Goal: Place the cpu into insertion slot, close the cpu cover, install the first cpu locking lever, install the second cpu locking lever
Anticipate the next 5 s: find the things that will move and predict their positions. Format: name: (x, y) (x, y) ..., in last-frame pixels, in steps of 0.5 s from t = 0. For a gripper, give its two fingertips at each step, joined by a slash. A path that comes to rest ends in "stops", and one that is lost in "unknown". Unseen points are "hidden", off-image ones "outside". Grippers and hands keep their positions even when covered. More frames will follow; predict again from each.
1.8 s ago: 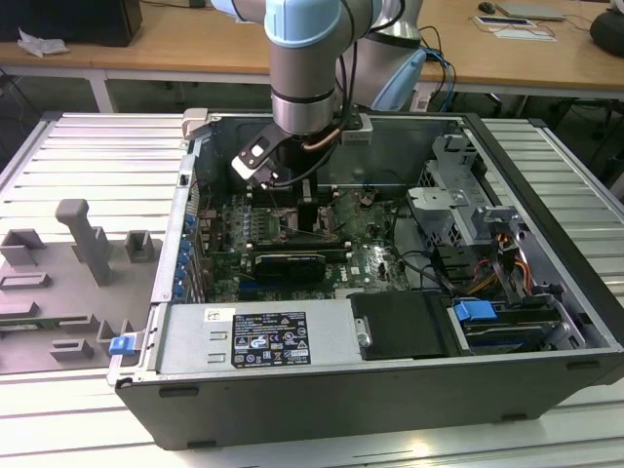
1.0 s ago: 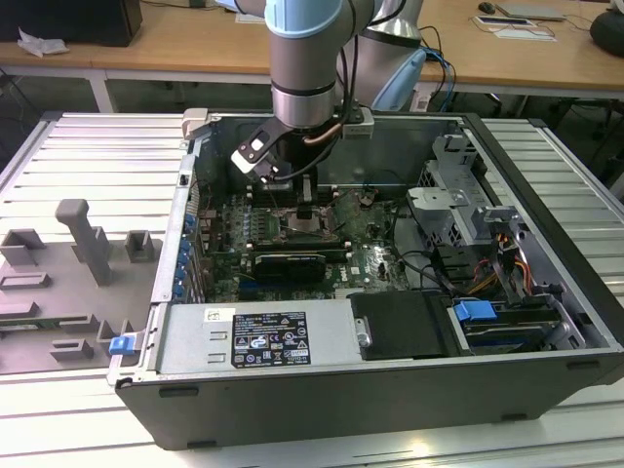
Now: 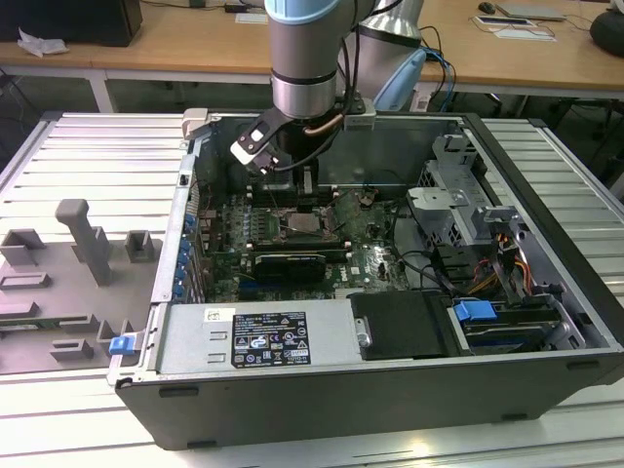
gripper: (305, 215)/(305, 214) (308, 211)/(308, 211) (319, 193)/(319, 192) (327, 192)/(327, 192) (333, 193)/(333, 192) (342, 193)/(342, 193) (349, 194)/(349, 194) (357, 196)/(357, 196) (363, 196)/(363, 196) (366, 197)/(365, 197) (369, 198)/(369, 198)

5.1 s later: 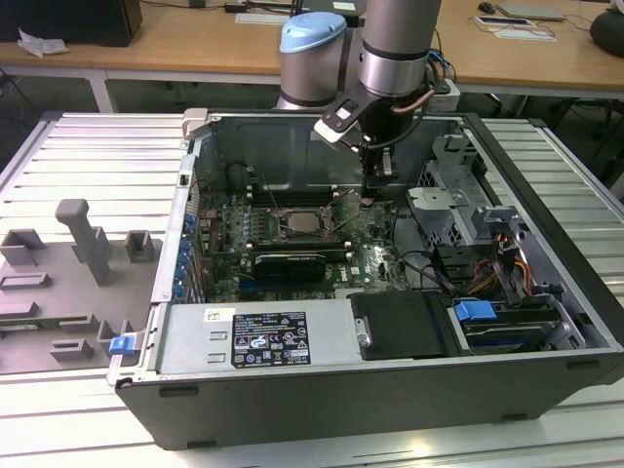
first metal CPU locking lever: (338, 200) (338, 200) (336, 199) (331, 197) (326, 196) (323, 196) (320, 197) (317, 198) (311, 202) (307, 206) (306, 209)
gripper: (369, 198)/(369, 198) (370, 200)/(370, 200) (365, 203)/(365, 203) (352, 204)/(352, 203) (343, 205)/(343, 204) (336, 206)/(336, 205) (330, 207)/(330, 207) (326, 210)/(326, 210) (312, 212)/(312, 211) (302, 216)/(302, 216) (297, 220)/(297, 220)

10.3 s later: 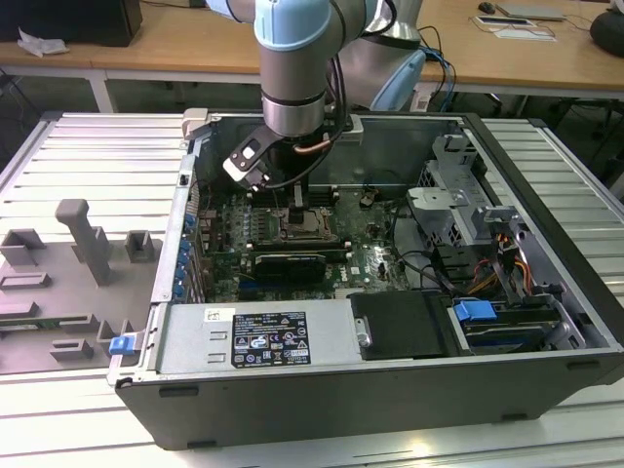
gripper: (297, 224)/(297, 223) (297, 227)/(297, 227) (297, 220)/(297, 220) (299, 219)/(298, 219) (301, 219)/(301, 219) (302, 219)/(302, 219) (302, 218)/(302, 217) (303, 213)/(303, 212) (303, 205)/(303, 205) (304, 190)/(304, 189) (305, 181)/(305, 181)

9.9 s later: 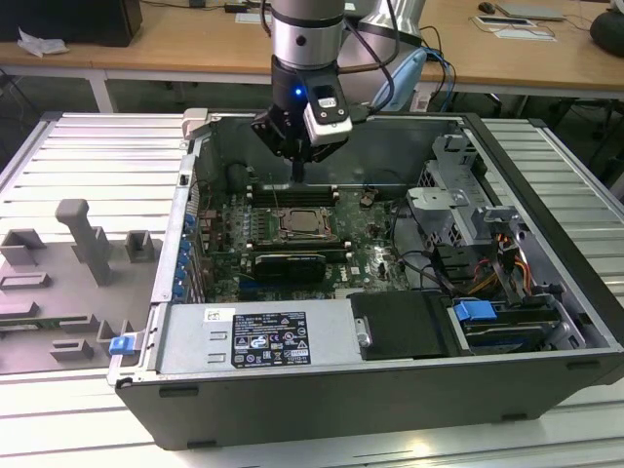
second metal CPU locking lever: (275, 195) (275, 195) (275, 195) (275, 195) (275, 195) (275, 195) (275, 195) (278, 195) (282, 196) (286, 196) (290, 197)
gripper: (299, 182)/(298, 182) (298, 183)/(297, 183) (297, 184)/(297, 184) (292, 185)/(292, 185) (278, 186)/(278, 186) (265, 189)/(265, 189) (261, 190)/(261, 190) (261, 186)/(261, 186) (266, 185)/(266, 185) (276, 185)/(275, 185) (291, 185)/(291, 185)

